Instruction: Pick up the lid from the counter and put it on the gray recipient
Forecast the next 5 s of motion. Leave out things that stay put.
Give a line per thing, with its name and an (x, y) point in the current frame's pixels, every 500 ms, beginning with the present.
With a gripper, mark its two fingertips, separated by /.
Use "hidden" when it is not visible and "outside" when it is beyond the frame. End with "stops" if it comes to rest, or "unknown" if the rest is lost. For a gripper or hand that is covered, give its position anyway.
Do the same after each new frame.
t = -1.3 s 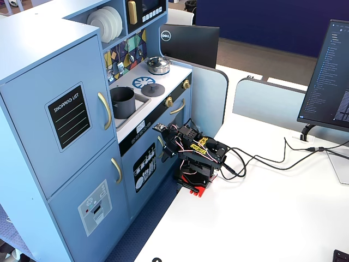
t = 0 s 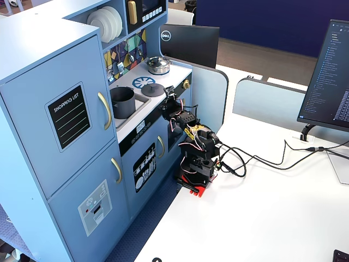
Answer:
gray round lid: (153, 90) (153, 90) (153, 90) (153, 90) (153, 89) (152, 88) (149, 84) (138, 73) (125, 75) (119, 84) (119, 90)
black robot gripper: (159, 108)/(162, 107) (158, 99)/(166, 96) (155, 91)/(168, 87) (150, 90)/(164, 86) (147, 88)/(159, 84) (147, 86)/(155, 83) (145, 83)/(149, 81) (135, 71)/(139, 69) (122, 72)/(126, 70) (116, 82)/(119, 79) (115, 88)/(119, 85)

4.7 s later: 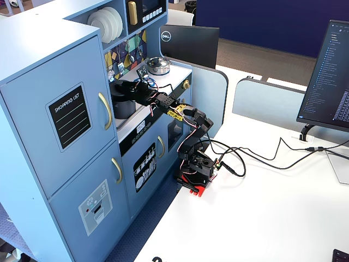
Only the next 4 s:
black robot gripper: (115, 86)/(119, 83) (116, 89)/(119, 86) (116, 92)/(122, 88) (117, 93)/(125, 88) (126, 106)/(134, 100) (149, 140)/(153, 137) (162, 161)/(164, 160) stops

